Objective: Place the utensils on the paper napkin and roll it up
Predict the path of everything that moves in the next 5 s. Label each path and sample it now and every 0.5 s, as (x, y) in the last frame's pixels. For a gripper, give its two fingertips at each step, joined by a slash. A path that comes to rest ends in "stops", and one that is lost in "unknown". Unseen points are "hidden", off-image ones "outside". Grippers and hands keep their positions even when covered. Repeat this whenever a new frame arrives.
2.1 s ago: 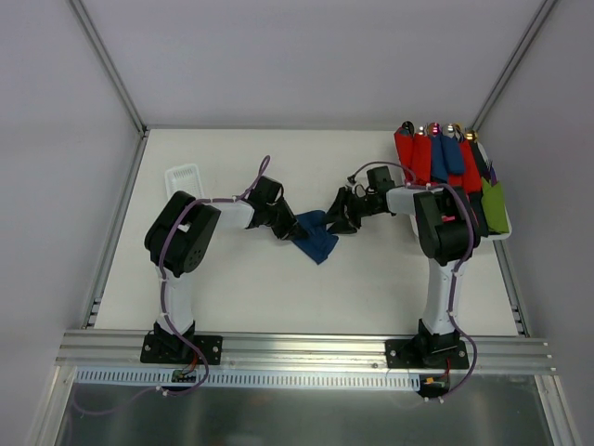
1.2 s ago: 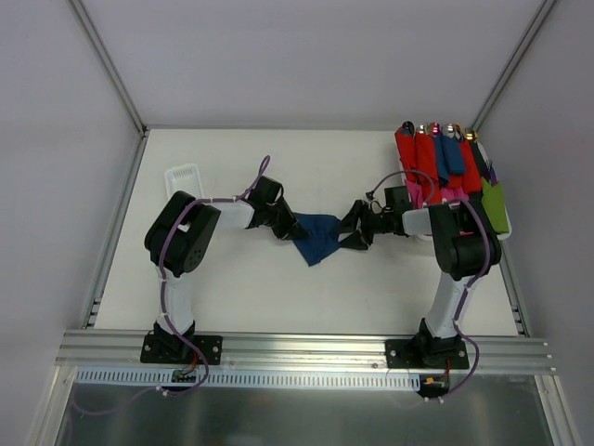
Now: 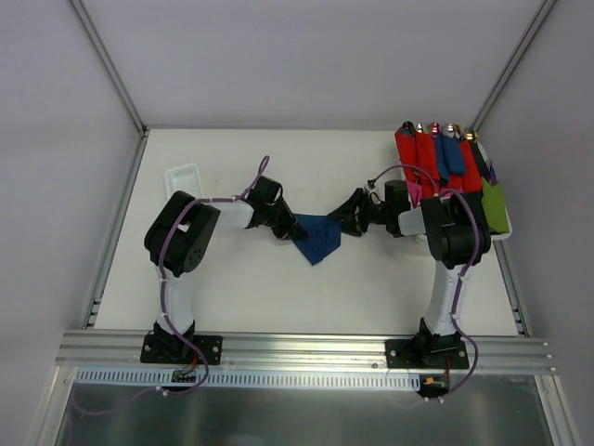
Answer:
blue paper napkin: (312, 235) (312, 235) (309, 235) (306, 236) (304, 237) (301, 239) (298, 240) stops
robot's left gripper: (305, 237)/(307, 235) (305, 237)/(307, 236) (305, 237)/(306, 236) (305, 237)/(305, 236) (305, 237)/(305, 236) (305, 237)/(305, 237) (301, 238)/(303, 236) (293, 234)/(300, 226) (287, 241)/(289, 240) (294, 241)/(294, 240) (292, 242)/(293, 242)
robot's right gripper: (328, 216)/(333, 226) (329, 223)/(332, 229) (320, 230)/(320, 231) (312, 243)/(312, 243) (307, 240)/(307, 240) (300, 243)/(300, 243) (300, 244)/(300, 244) (301, 244)/(301, 244) stops

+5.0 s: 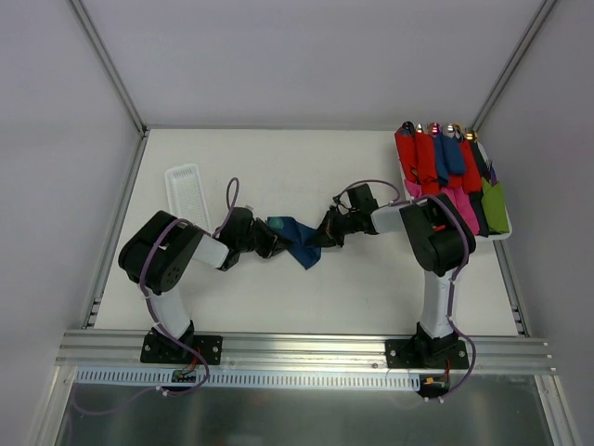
robot's left gripper: (292, 242)/(293, 242) (293, 242)/(293, 242) (293, 242)/(293, 241) (294, 241)/(294, 240) (290, 239)/(293, 235) (279, 213)/(282, 209) (298, 214)/(298, 214) (298, 239)/(298, 238) (292, 252)/(292, 252) stops
robot's right gripper: (305, 245)/(305, 245) (299, 249)/(299, 249) (298, 251)/(298, 251) (291, 244)/(298, 254) (288, 239)/(299, 254) (287, 237)/(299, 254) (287, 237)/(299, 253) (287, 238)/(299, 254) (288, 239)/(300, 254) (292, 237)/(297, 242) (306, 238)/(307, 239)

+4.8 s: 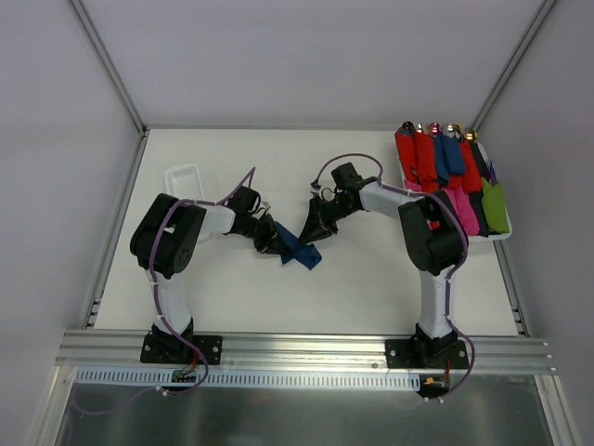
robot's left gripper: (291, 254)/(291, 253) (291, 254)/(291, 254) (291, 254)/(291, 253) (290, 254)/(291, 254) (290, 255)/(291, 254) (288, 254)/(290, 252) (294, 243)/(297, 241) (293, 263)/(294, 262) stops
robot's right gripper: (300, 241)/(301, 242) (310, 237)/(311, 237) (308, 256)/(308, 256) (308, 260)/(308, 260) (302, 260)/(302, 260) (303, 268)/(303, 268) (303, 269)/(303, 269) (304, 269)/(304, 269) (310, 264)/(312, 265) (310, 275)/(312, 276) (313, 269)/(315, 270)

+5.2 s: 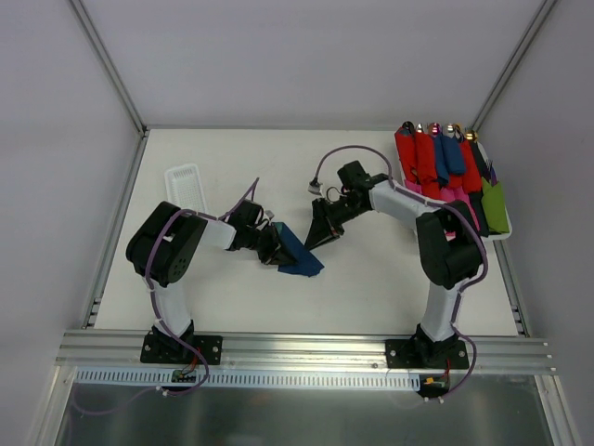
blue paper napkin: (295, 252) (296, 252) (296, 252) (296, 252) (296, 252) (296, 252) (294, 252) (298, 221) (303, 201) (305, 190) (301, 185)
teal utensils: (295, 245) (296, 245) (296, 245) (296, 245) (296, 245) (296, 246) (297, 246) (298, 214) (307, 192) (308, 182) (301, 180)
robot's left gripper: (295, 263)/(296, 263) (295, 262)/(295, 262) (294, 262)/(295, 261) (294, 262)/(295, 262) (295, 262)/(295, 262) (294, 262)/(295, 261) (292, 262)/(293, 261) (282, 238)/(289, 235) (269, 188)/(279, 185) (289, 199)/(302, 198) (288, 197)/(302, 196)
robot's right gripper: (305, 248)/(307, 249) (298, 261)/(301, 261) (300, 239)/(309, 241) (293, 238)/(304, 237) (290, 240)/(298, 239) (292, 245)/(294, 244) (298, 245)/(298, 245) (298, 212)/(298, 212) (308, 191)/(308, 191) (309, 180)/(309, 180) (302, 176)/(302, 176)

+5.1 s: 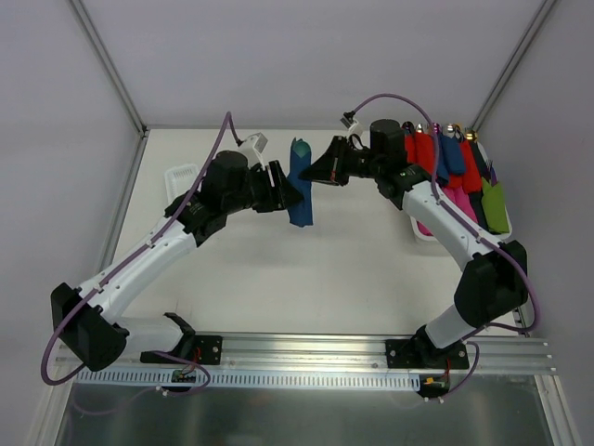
blue paper napkin: (300, 184) (296, 182) (294, 184) (294, 190) (295, 192) (295, 189) (296, 184) (295, 182) (294, 181) (294, 177) (295, 169)
teal utensils: (300, 179) (297, 178) (296, 179) (299, 183) (300, 185) (299, 183) (296, 180) (295, 178) (294, 176) (294, 173) (295, 166)
robot's left gripper: (288, 197)/(302, 196) (287, 196)/(304, 194) (292, 198)/(305, 195) (269, 192)/(284, 186) (273, 188)/(287, 185) (286, 191)/(296, 189) (290, 190)/(299, 188) (289, 194)/(299, 191) (296, 194)/(304, 192) (300, 192)/(301, 192) (300, 183)/(301, 183)
robot's right gripper: (301, 176)/(301, 176) (297, 174)/(297, 174) (294, 172)/(294, 172) (297, 177)/(297, 177) (301, 182)/(301, 182) (298, 179)/(298, 179) (296, 175)/(296, 175) (295, 174)/(295, 174) (294, 172)/(294, 172) (293, 170)/(293, 170) (301, 158)/(305, 167)

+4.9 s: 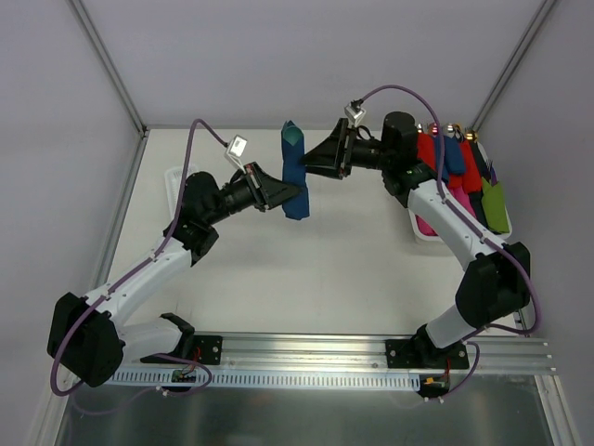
blue paper napkin: (294, 171) (296, 163) (297, 163) (299, 163) (320, 159) (397, 146) (464, 154) (483, 183) (480, 197) stops
teal utensils: (294, 168) (296, 160) (297, 160) (299, 160) (320, 156) (396, 144) (463, 152) (482, 181) (479, 194) stops
robot's left gripper: (300, 187)/(301, 187) (303, 179)/(303, 179) (304, 178)/(304, 178) (304, 177)/(305, 177) (295, 178)/(303, 177) (279, 182)/(296, 183) (280, 191)/(299, 192) (280, 191)/(299, 191) (282, 193)/(301, 194) stops
robot's right gripper: (299, 161)/(304, 169) (299, 160)/(301, 167) (294, 167)/(295, 170) (295, 169)/(295, 169) (306, 164)/(306, 164) (373, 158)/(373, 158) (467, 164)/(467, 164) (479, 196)/(479, 196) (479, 199)/(479, 199) (477, 201)/(477, 201) (477, 204)/(480, 206)

